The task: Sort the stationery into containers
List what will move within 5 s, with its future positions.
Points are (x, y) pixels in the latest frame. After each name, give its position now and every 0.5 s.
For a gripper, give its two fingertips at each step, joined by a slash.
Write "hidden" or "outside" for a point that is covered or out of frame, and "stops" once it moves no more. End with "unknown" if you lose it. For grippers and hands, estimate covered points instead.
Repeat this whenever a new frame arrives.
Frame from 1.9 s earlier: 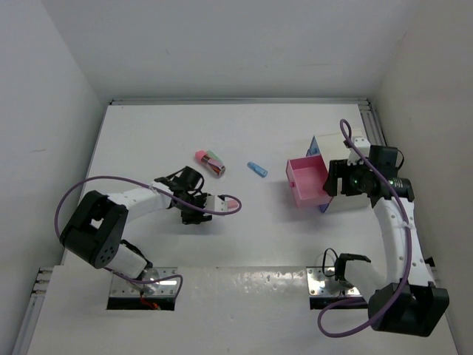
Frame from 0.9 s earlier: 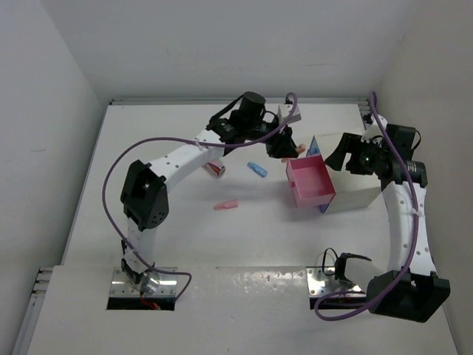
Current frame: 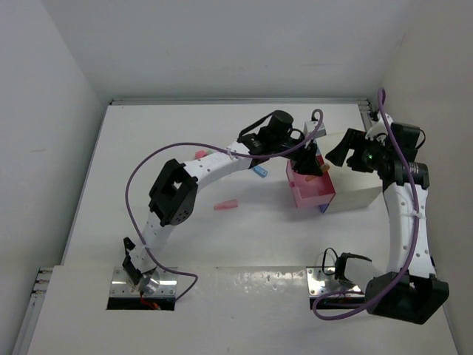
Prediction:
orange highlighter: (318, 173) (313, 185) stops
pink highlighter: (225, 205) (225, 205) (225, 205) (225, 205) (225, 205) (225, 205) (225, 205) hidden (227, 206) (256, 165) (293, 157)
robot's left gripper: (321, 168)/(322, 173) (316, 159)/(319, 169) (217, 129)/(224, 142) (201, 166)/(208, 180) (214, 176)/(220, 191) (220, 179)/(224, 194) (224, 187)/(227, 201) (225, 199)/(228, 213) (226, 204)/(227, 210) (251, 169)/(254, 174) (294, 155)/(296, 160)
robot's right gripper: (328, 155)/(347, 159) (327, 156)/(346, 160) (327, 160)/(345, 163) (326, 165)/(344, 168) (326, 167)/(344, 170) (325, 168)/(344, 171) (325, 170)/(344, 172) (325, 170)/(344, 172) (325, 170)/(344, 173) (326, 165)/(344, 169) (324, 154)/(345, 164)

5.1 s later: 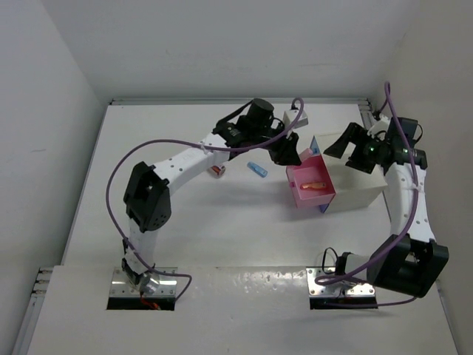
pink highlighter: (302, 158) (310, 163) hidden hidden hidden hidden hidden hidden hidden hidden hidden
blue highlighter: (257, 169) (257, 169) (257, 169) (257, 169) (257, 169) (257, 169) (251, 156) (244, 143) (237, 132) (240, 131) (278, 141)
robot's left gripper: (299, 158)/(301, 163) (310, 165)/(313, 171) (294, 149)/(300, 161) (250, 145)/(254, 157) (258, 157)/(260, 170) (262, 165)/(262, 179) (254, 176)/(253, 181) (251, 155)/(251, 160) (239, 128)/(241, 133) (234, 128)/(235, 133) (279, 132)/(278, 138)
robot's right gripper: (326, 151)/(346, 162) (328, 148)/(346, 160) (328, 148)/(347, 160) (328, 153)/(347, 163) (327, 155)/(346, 166) (328, 153)/(347, 162) (332, 152)/(352, 157) (332, 156)/(354, 159) (330, 158)/(354, 158) (330, 153)/(354, 151) (324, 145)/(348, 145)

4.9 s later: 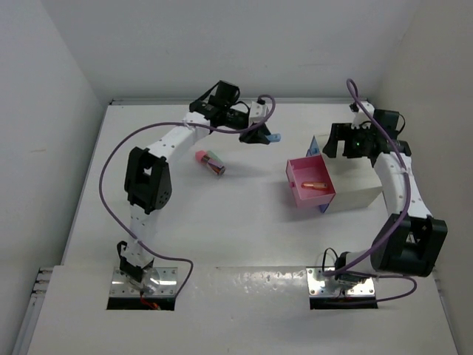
blue highlighter: (268, 138) (308, 148) (310, 157) (307, 166) (305, 174) stops
robot's left gripper: (270, 135)/(269, 141) (309, 142)/(308, 149) (318, 152)/(316, 161) (300, 129)/(300, 132) (216, 113)/(222, 118) (208, 133)/(214, 140) (206, 149)/(213, 156) (206, 149)/(213, 158) (210, 147)/(212, 158) (215, 147)/(215, 159) (215, 153)/(213, 164)
robot's right gripper: (325, 149)/(349, 148) (325, 144)/(348, 145) (330, 138)/(353, 140) (330, 137)/(352, 139) stops

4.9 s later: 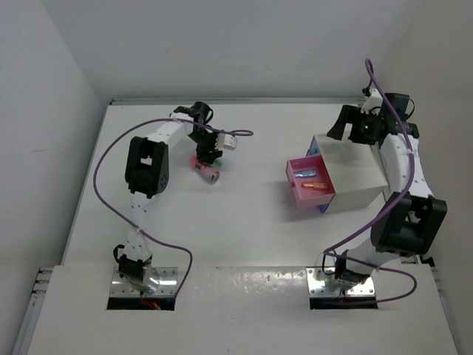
green highlighter: (214, 160) (217, 159) (220, 155) (222, 151) (224, 148) (228, 144) (260, 134) (301, 139) (311, 161) (304, 178) (302, 179)
clear tube with pink cap: (205, 169) (206, 167) (208, 165) stops
robot's left gripper: (215, 153)/(213, 164) (216, 156)/(215, 163) (220, 154)/(220, 159) (223, 147)/(224, 152) (224, 146)/(224, 152) (224, 145)/(225, 150) (256, 124)/(257, 130) (303, 132)/(302, 140) (317, 159)/(316, 166) (314, 152)/(315, 168) (283, 147)/(283, 147)
robot's right gripper: (329, 134)/(351, 137) (329, 134)/(351, 137) (328, 134)/(349, 137) (326, 134)/(348, 137) (326, 134)/(348, 137) (326, 134)/(348, 137) (327, 129)/(349, 132) (326, 129)/(347, 132) (331, 137)/(350, 140) (339, 146)/(346, 146) (332, 160)/(336, 159)

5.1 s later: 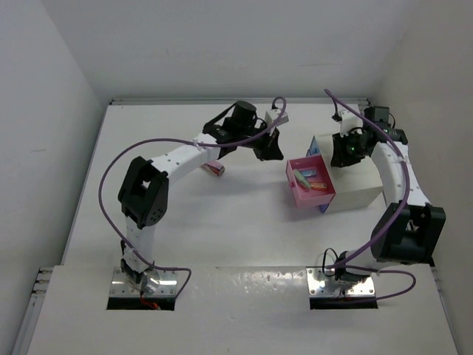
pink drawer: (310, 181) (310, 181) (310, 181) (310, 181) (316, 180) (328, 179) (336, 178) stops
robot's left gripper: (284, 157)/(284, 157) (297, 167)/(297, 167) (292, 164)/(292, 164) (284, 172)/(284, 172) (295, 168)/(295, 168) (310, 168)/(310, 168) (320, 174)/(320, 174) (308, 172)/(310, 173) (308, 167)/(310, 169) (306, 173)/(310, 175) (306, 176)/(309, 178)
robot's right gripper: (332, 163)/(336, 162) (332, 168)/(334, 167) (331, 170)/(333, 169) (331, 171)/(332, 170) (331, 171)/(332, 171) (329, 172)/(330, 171) (327, 172)/(328, 172) stops

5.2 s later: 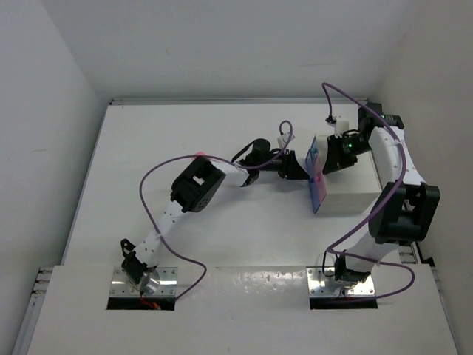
dark blue drawer: (331, 180) (331, 180) (331, 180) (331, 180) (328, 180) (321, 180) (319, 180) (319, 180) (318, 180) (314, 180) (308, 180)
robot's left gripper: (306, 176)/(310, 177) (311, 179)/(315, 181) (311, 179)/(314, 180) (312, 179)/(313, 180) (308, 179)/(309, 179) (300, 178)/(301, 179) (299, 178)/(300, 179) (298, 178)/(299, 179) (297, 177)/(299, 178) (294, 177)/(296, 178) (281, 173)/(282, 174)
robot's right gripper: (324, 172)/(325, 172) (324, 172)/(325, 172) (324, 172)/(325, 172) (324, 172)/(325, 172) (325, 173)/(326, 172) (326, 172)/(326, 172) (324, 167)/(335, 166) (322, 166)/(334, 163) stops

